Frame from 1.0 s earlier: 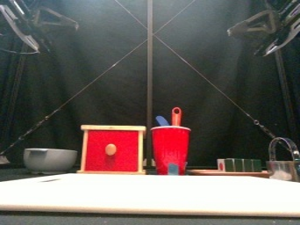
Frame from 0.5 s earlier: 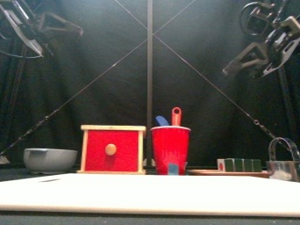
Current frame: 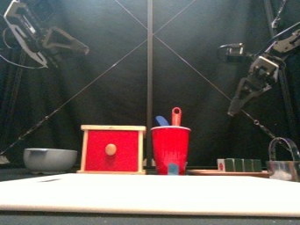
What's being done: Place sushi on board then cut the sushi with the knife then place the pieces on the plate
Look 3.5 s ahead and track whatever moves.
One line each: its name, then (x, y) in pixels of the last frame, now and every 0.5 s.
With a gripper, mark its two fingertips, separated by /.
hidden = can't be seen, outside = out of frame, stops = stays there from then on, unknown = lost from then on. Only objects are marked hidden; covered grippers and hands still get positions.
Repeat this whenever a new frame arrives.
green toy sushi roll: (239, 165) (239, 165) (239, 165) (239, 165) (239, 165) (233, 150) (235, 133) (229, 124)
robot's left gripper: (85, 45)/(85, 45) (88, 51)/(88, 51) (88, 54)/(88, 54) (87, 58)/(87, 58) (86, 59)/(86, 59) (86, 60)/(86, 60) (85, 63)/(85, 63) (83, 67)/(83, 67)
robot's right gripper: (228, 100)/(227, 104) (236, 126)/(233, 126) (236, 149)/(229, 147) (236, 160)/(229, 159) (235, 168)/(229, 166) (225, 147)/(225, 151) (226, 128)/(232, 137) (214, 116)/(227, 127)

